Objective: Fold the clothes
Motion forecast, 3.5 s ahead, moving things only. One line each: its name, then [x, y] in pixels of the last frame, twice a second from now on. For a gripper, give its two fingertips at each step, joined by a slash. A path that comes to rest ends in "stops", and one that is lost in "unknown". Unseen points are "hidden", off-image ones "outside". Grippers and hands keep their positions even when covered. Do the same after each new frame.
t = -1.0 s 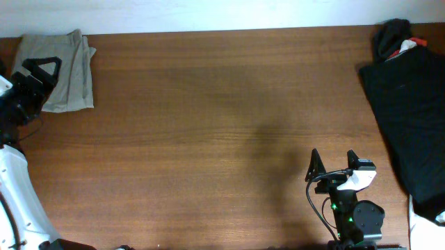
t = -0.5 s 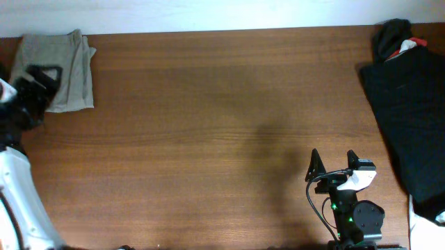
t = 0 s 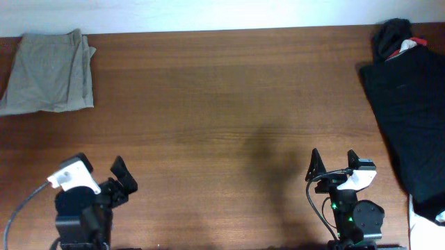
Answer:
robot's left gripper: [79, 174]/[118, 155] [113, 156]/[151, 155] [104, 157]/[143, 153] [107, 160]/[146, 157] stops

